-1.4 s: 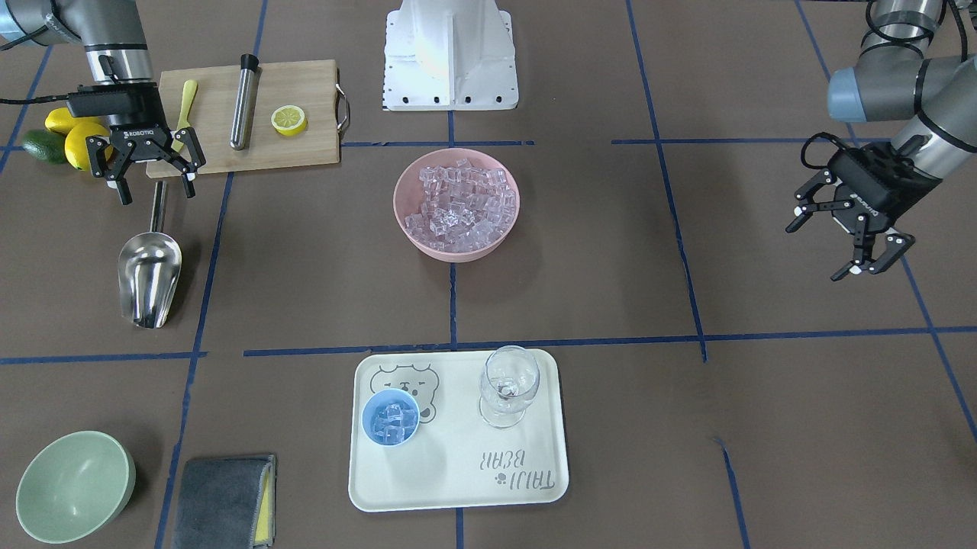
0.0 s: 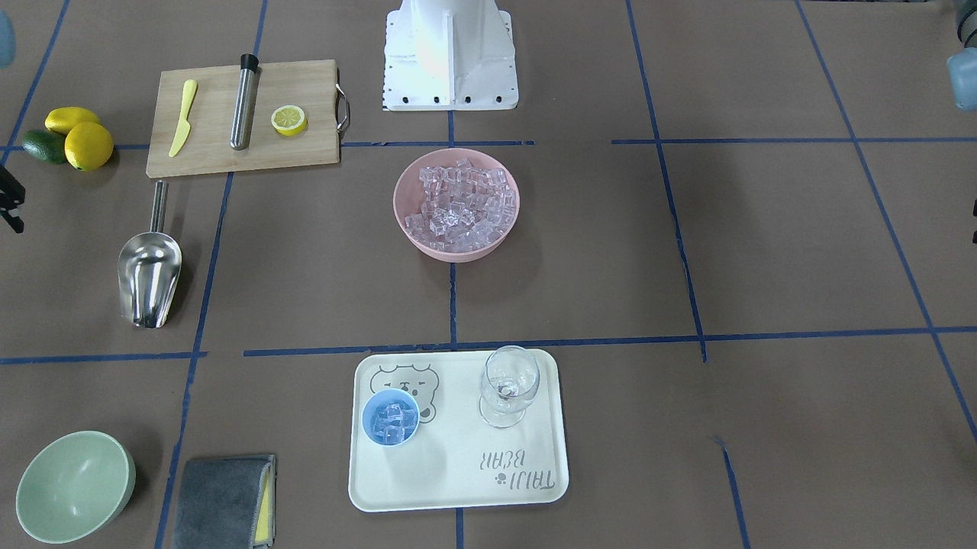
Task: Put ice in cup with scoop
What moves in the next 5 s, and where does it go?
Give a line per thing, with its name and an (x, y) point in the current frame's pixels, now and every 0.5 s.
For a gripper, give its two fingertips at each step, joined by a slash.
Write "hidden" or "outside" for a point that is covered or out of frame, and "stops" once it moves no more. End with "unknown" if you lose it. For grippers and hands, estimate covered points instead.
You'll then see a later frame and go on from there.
robot's left gripper: outside/(963, 237) outside outside outside outside outside stops
robot's right gripper: (29, 227)/outside outside outside outside outside outside outside outside outside outside outside

